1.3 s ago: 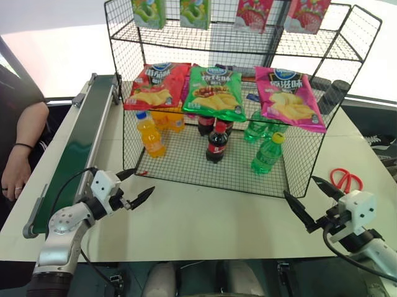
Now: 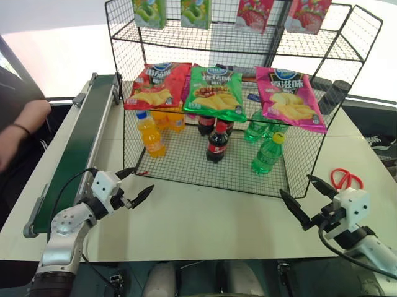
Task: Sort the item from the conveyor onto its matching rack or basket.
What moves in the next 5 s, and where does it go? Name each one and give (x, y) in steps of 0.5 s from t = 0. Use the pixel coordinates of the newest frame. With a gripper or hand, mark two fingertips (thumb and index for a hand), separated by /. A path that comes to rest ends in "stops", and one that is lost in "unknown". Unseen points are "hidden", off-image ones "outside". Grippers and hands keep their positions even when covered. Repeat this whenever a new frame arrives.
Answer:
green soda bottle with yellow cap: (267, 154) (267, 154) (267, 154) (244, 166) (90, 67) (71, 53) (95, 67) (88, 80) (81, 95) (71, 115) (60, 137)
left gripper: (136, 168)/(154, 184) (137, 168)/(155, 185) (138, 168)/(156, 185) (141, 168)/(159, 185) (142, 169)/(160, 186) (109, 162)/(132, 171) (68, 153)/(98, 152) (54, 155)/(86, 152) (47, 158)/(79, 152) (46, 156)/(78, 151) (48, 155)/(78, 150)
right gripper: (280, 189)/(307, 174) (277, 190)/(303, 176) (275, 189)/(301, 174) (273, 188)/(299, 174) (270, 186)/(297, 171) (259, 184)/(284, 168) (246, 182)/(269, 165) (223, 187)/(244, 168) (213, 191)/(232, 170) (209, 191)/(228, 170) (207, 191)/(226, 170)
human hand: (1, 172)/(0, 179) (202, 163)/(226, 159) (252, 157)/(277, 144) (244, 164)/(257, 153) (65, 53)/(72, 34) (45, 36)/(58, 19) (73, 51)/(96, 40) (14, 159)/(18, 163) (11, 189)/(12, 198) stops

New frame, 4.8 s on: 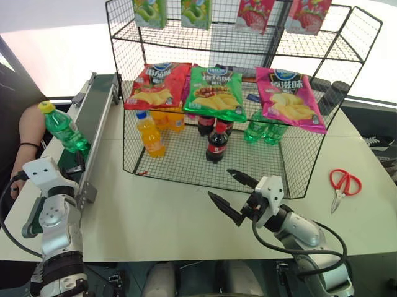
green soda bottle with yellow cap: (65, 128) (52, 151) (107, 159) (175, 168) (205, 172) (213, 177) (250, 161) (265, 156) (270, 154) stops
left gripper: (47, 155)/(78, 150) (48, 155)/(77, 150) (104, 159)/(126, 164) (169, 164)/(191, 180) (198, 166)/(214, 190) (208, 171)/(221, 196) (202, 166)/(212, 192) (194, 166)/(206, 190) (190, 165)/(203, 189) (180, 165)/(195, 186) (149, 171)/(164, 189)
right gripper: (208, 191)/(226, 170) (207, 191)/(226, 170) (205, 189)/(223, 166) (202, 186)/(220, 161) (199, 183)/(216, 160) (198, 183)/(218, 163) (235, 160)/(261, 149) (251, 151)/(278, 146) (258, 148)/(285, 145) (266, 158)/(295, 151) (278, 188)/(305, 176)

